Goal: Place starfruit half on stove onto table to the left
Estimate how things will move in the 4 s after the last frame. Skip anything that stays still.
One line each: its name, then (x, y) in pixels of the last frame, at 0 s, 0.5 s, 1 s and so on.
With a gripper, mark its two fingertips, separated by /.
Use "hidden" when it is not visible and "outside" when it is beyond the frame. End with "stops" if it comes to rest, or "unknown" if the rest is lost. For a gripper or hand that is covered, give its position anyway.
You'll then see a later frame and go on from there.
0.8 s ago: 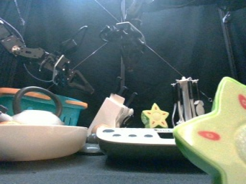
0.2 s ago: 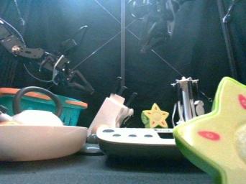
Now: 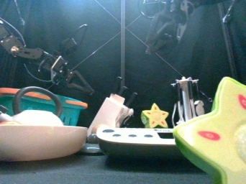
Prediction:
toy starfruit half: (155, 117) (155, 117) (155, 117) (155, 117) (155, 117) (155, 117) (145, 117) (118, 115) (91, 114)
left gripper: (93, 93)/(91, 94) (95, 86)/(93, 87) (130, 93)/(126, 94) (147, 107)/(138, 112) (159, 117)/(146, 125) (161, 120)/(150, 126) (151, 121)/(142, 125) (122, 119)/(116, 122) (93, 118)/(90, 120)
right gripper: (147, 52)/(149, 53) (166, 71)/(168, 73) (189, 83)/(192, 85) (193, 86)/(195, 88) (196, 89)/(198, 91) (196, 91)/(199, 92) (196, 91)/(199, 92) (197, 93)/(199, 94) (197, 94)/(199, 96)

